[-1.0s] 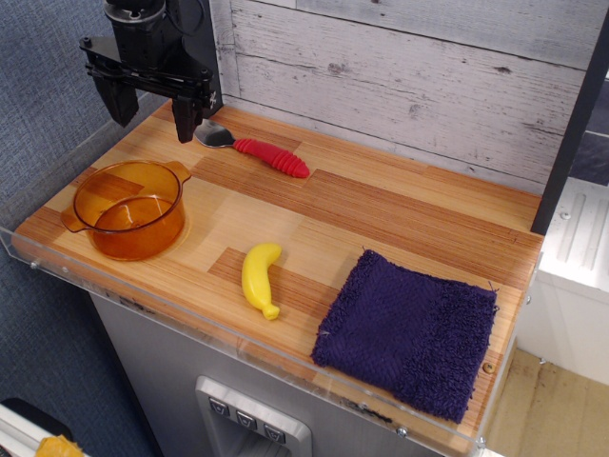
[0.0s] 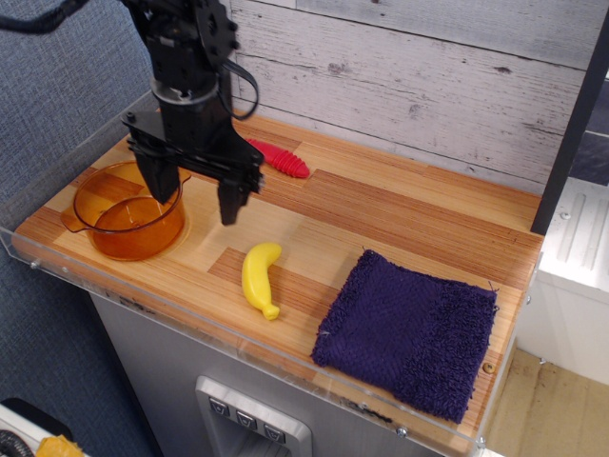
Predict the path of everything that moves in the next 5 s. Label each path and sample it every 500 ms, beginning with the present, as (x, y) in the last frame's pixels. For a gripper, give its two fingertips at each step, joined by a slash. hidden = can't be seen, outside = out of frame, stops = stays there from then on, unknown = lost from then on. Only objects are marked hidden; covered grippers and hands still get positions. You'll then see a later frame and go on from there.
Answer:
yellow toy banana: (259, 278) (259, 278) (259, 278) (258, 279) (256, 280) (278, 227) (353, 194) (372, 197) (374, 187) stops
black robot gripper: (164, 202)/(228, 224) (194, 237)/(261, 258) (224, 267)/(290, 285) (233, 275)/(288, 288) (239, 277)/(272, 285) (263, 222)/(294, 231) (342, 189)/(369, 203) (363, 191)/(387, 207) (367, 182)/(388, 199) (339, 174)/(378, 202) (307, 132)/(360, 160)

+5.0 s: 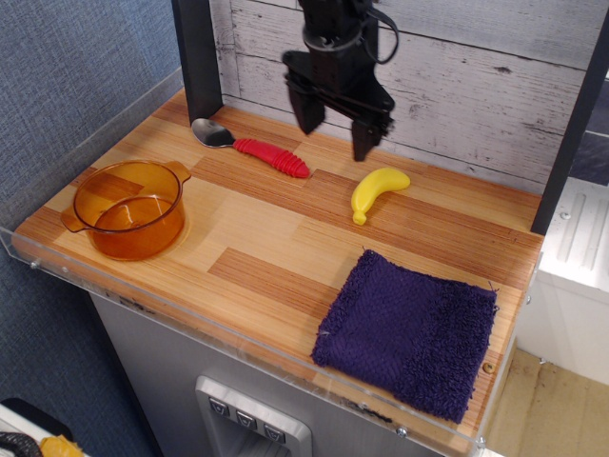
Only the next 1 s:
black robot gripper: (307, 132)/(360, 160) (211, 144)/(273, 168) (114, 156)/(187, 175)

